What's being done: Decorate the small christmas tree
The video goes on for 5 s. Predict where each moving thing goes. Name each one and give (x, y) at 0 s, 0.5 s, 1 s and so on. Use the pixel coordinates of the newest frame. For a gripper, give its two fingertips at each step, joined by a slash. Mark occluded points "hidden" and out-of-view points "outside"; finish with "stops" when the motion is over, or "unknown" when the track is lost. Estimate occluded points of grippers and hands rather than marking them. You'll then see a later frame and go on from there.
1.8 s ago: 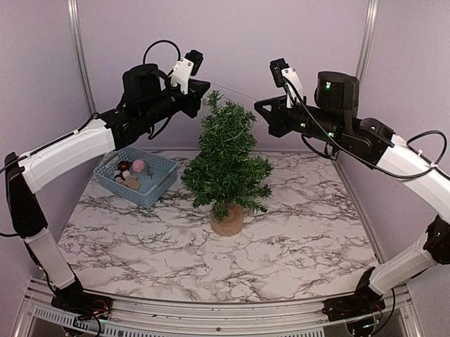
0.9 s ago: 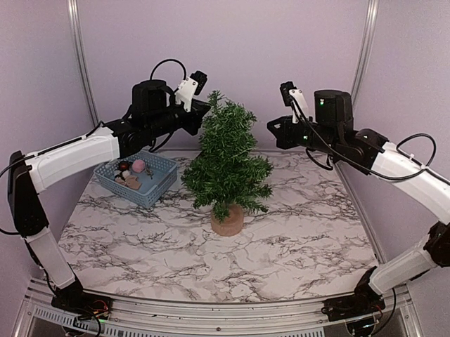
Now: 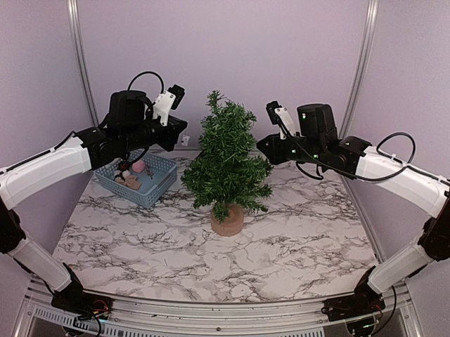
thin wire string lights: (225, 140) (226, 155) (226, 161) stops
robot's left gripper: (186, 125)/(186, 125) (191, 155)/(191, 155) (189, 168)/(192, 170) (160, 150)/(172, 154) (125, 138)/(140, 134) (130, 157)/(142, 156) (132, 159)/(143, 158) (135, 163)/(146, 161) (134, 165)/(146, 164) (136, 166)/(142, 166) (127, 148)/(133, 148)
robot's right gripper: (258, 145)/(262, 144) (257, 144)/(264, 142) (261, 143)/(271, 141) (266, 141)/(279, 137) (284, 137)/(297, 135) (282, 141)/(294, 139) (277, 148)/(289, 146) (275, 149)/(287, 147) (275, 147)/(287, 145) (275, 147)/(287, 145) (277, 143)/(288, 141)

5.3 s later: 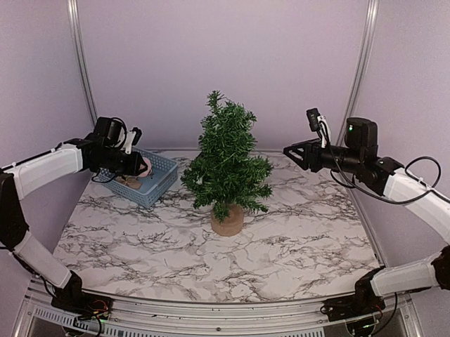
pink pom-pom ornament: (143, 166) (158, 195) (181, 212) (198, 212) (201, 210) (202, 212) stops
robot's left gripper: (140, 168)/(145, 168) (150, 203)/(154, 204) (183, 217)/(186, 218) (201, 212)/(204, 213) (202, 211)/(206, 212) (202, 212)/(206, 213) (199, 218)/(202, 219) (201, 222)/(205, 225) (199, 211)/(204, 213) stops
robot's right gripper: (284, 151)/(291, 148) (274, 194)/(279, 189) (235, 227)/(240, 221) (214, 225)/(218, 220) (207, 220)/(212, 215) (210, 216)/(211, 216) (226, 209)/(226, 209) (240, 207)/(240, 207) (241, 203)/(241, 203) (242, 202)/(242, 202) (238, 215)/(238, 215)

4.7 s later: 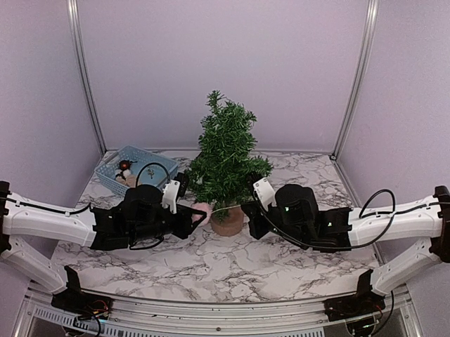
robot's right gripper: (243, 206)/(243, 206) (232, 222)/(233, 222) (219, 219)/(219, 218) (212, 217)/(212, 216) (216, 206)/(216, 206) (217, 206)/(217, 206) (211, 214)/(211, 213) (211, 207)/(211, 207) (216, 204)/(217, 204) (210, 211)/(210, 210) (211, 213)/(211, 213)

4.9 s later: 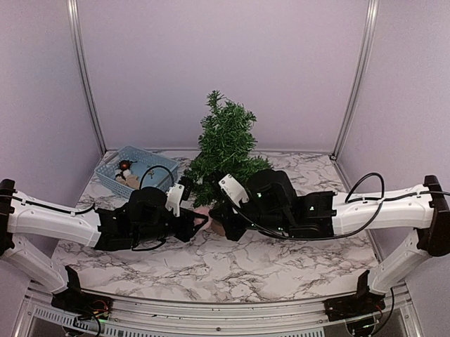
robot's right gripper: (211, 213)/(211, 213) (210, 219)/(210, 219) (211, 228)/(211, 228) (209, 213)/(209, 213) (214, 205)/(215, 205) (218, 208)/(218, 208) (225, 211)/(225, 211) (230, 210)/(230, 210) (232, 212)/(233, 212) (232, 215)/(232, 215) (231, 211)/(235, 210)

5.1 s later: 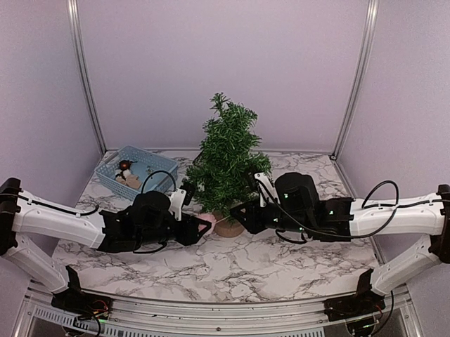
pink pom-pom ornament: (205, 224) (220, 233) (274, 255) (275, 254) (274, 254) (267, 250) (253, 241) (239, 234) (236, 215) (234, 212) (233, 211)
robot's left gripper: (199, 221)/(210, 225) (197, 224)/(211, 229) (191, 224)/(206, 228) (191, 222)/(205, 227) (190, 222)/(204, 227) (189, 223)/(202, 229) (195, 231)/(206, 241) (203, 243)/(210, 258) (207, 235)/(214, 251) (214, 233)/(219, 244) (220, 231)/(225, 242)
robot's right gripper: (231, 211)/(236, 210) (229, 211)/(236, 208) (231, 206)/(239, 202) (266, 240)/(277, 234) (273, 254)/(286, 248) (270, 256)/(273, 255) (259, 243)/(260, 242) (245, 244)/(245, 243) (241, 224)/(241, 223) (238, 222)/(238, 221) (238, 222)/(238, 220)

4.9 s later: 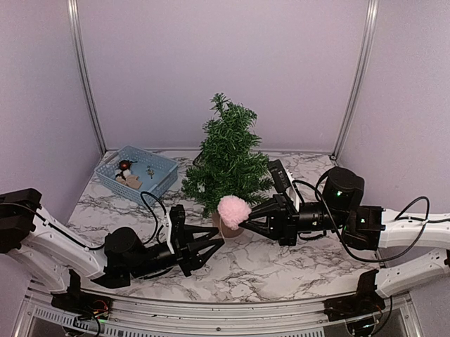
pink pom-pom ornament: (233, 211) (233, 211) (237, 211) (245, 207) (253, 201) (253, 204) (252, 208) (252, 211) (252, 213) stops
robot's left gripper: (219, 232)/(224, 242) (223, 232)/(226, 239) (222, 233)/(222, 233) (219, 227)/(219, 227) (222, 218)/(222, 218) (217, 219)/(217, 220) (220, 231)/(220, 231) (239, 234)/(239, 234) (247, 234)/(247, 234) (244, 223)/(244, 223) (247, 217)/(247, 217)
robot's right gripper: (238, 222)/(238, 220) (238, 221)/(238, 219) (242, 222)/(242, 220) (253, 212)/(253, 212) (257, 208)/(258, 208) (254, 212)/(255, 211) (255, 214)/(255, 214) (254, 219)/(255, 218) (255, 221)/(256, 220) stops

